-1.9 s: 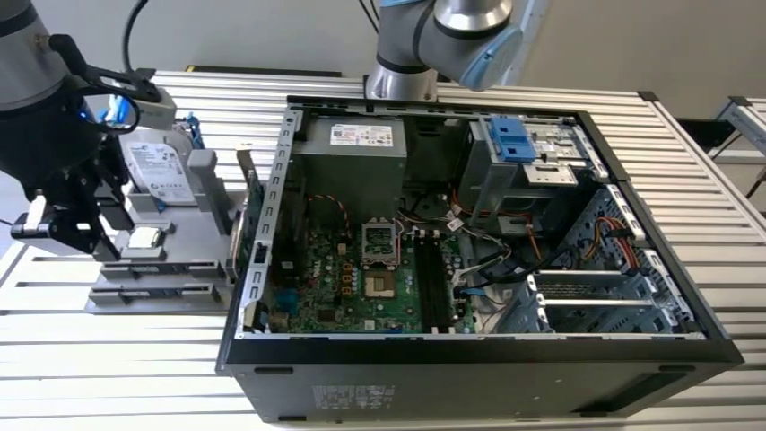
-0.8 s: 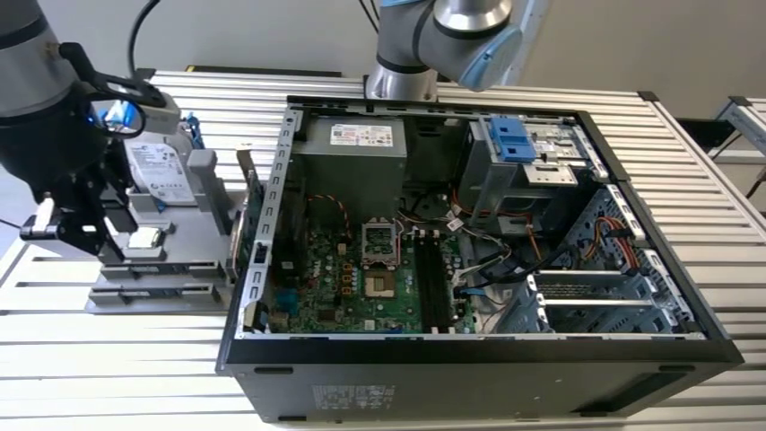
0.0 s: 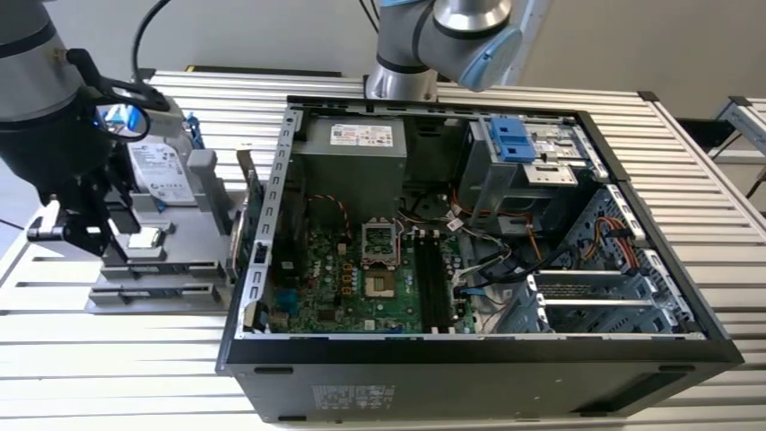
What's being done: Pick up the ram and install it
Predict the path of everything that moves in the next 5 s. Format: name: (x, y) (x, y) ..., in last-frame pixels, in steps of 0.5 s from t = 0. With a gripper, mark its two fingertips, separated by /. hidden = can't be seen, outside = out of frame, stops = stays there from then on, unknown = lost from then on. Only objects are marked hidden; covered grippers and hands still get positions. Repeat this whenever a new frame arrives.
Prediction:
gripper: (133, 210)/(105, 273) (135, 212)/(108, 275) (137, 215)/(110, 277) (138, 218)/(112, 280) (140, 221)/(114, 282) (141, 224)/(115, 285) (143, 228)/(117, 288) (145, 231)/(119, 291) (146, 234)/(121, 294) (148, 237)/(122, 297) (149, 240)/(124, 300)

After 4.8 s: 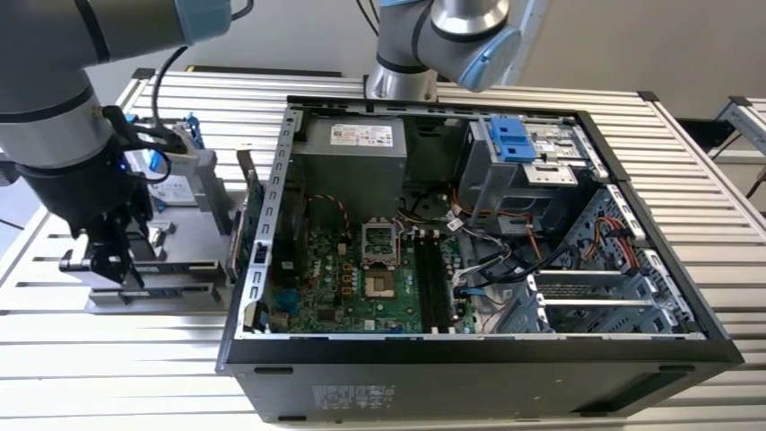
gripper: (149, 239)/(123, 299) (150, 242)/(125, 302) (152, 245)/(127, 305) (153, 248)/(128, 307) (155, 250)/(130, 310) (156, 252)/(132, 312) (158, 255)/(133, 314) (159, 258)/(135, 317) stops

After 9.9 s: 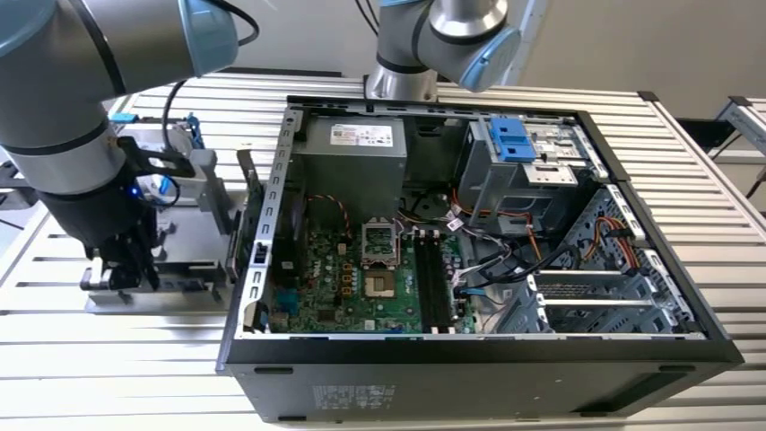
RAM stick: (148, 285) (147, 283) (145, 281) (144, 279) (143, 277) (142, 275) (142, 274) (140, 272) (139, 270) stops
gripper: (148, 287)/(148, 287) (147, 285)/(147, 285) (145, 282)/(145, 282) (143, 280)/(143, 280) (142, 278)/(142, 278) (140, 276)/(140, 276) (140, 275)/(140, 275) (138, 274)/(138, 274) (137, 272)/(137, 272) stops

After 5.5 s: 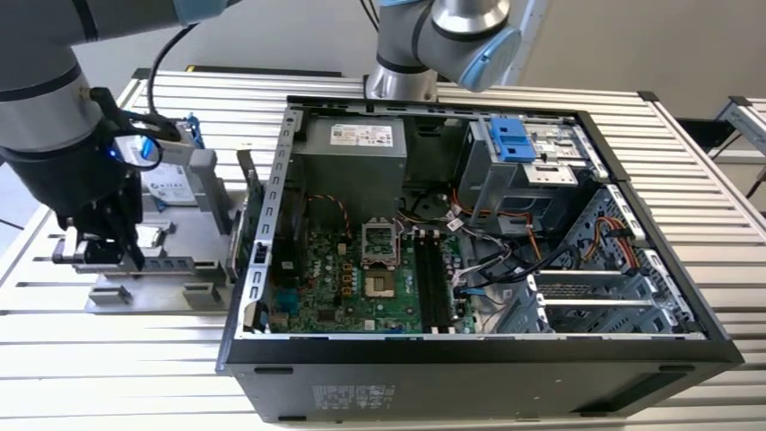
RAM stick: (134, 265) (132, 262) (130, 259) (128, 257) (127, 256) (126, 254) (124, 251) (121, 248) (120, 246) stops
gripper: (133, 266)/(133, 266) (131, 263)/(131, 263) (129, 261)/(129, 261) (128, 259)/(128, 259) (126, 257)/(126, 257) (125, 255)/(125, 255) (123, 253)/(123, 253) (122, 250)/(122, 250) (120, 248)/(120, 248) stops

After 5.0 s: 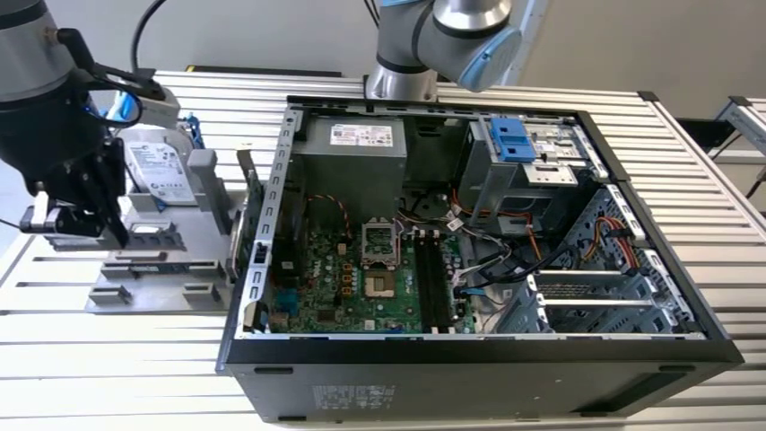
RAM stick: (116, 242) (114, 240) (112, 237) (110, 235) (108, 232) (105, 230) (103, 228) (101, 225) (99, 223) (97, 220) (95, 218)
gripper: (117, 243)/(117, 243) (115, 241)/(115, 241) (113, 238)/(113, 238) (112, 236)/(112, 236) (110, 234)/(110, 234) (108, 231)/(108, 231) (107, 229)/(107, 229) (105, 226)/(105, 226) (103, 223)/(103, 223) (101, 221)/(101, 221) (99, 218)/(99, 218)

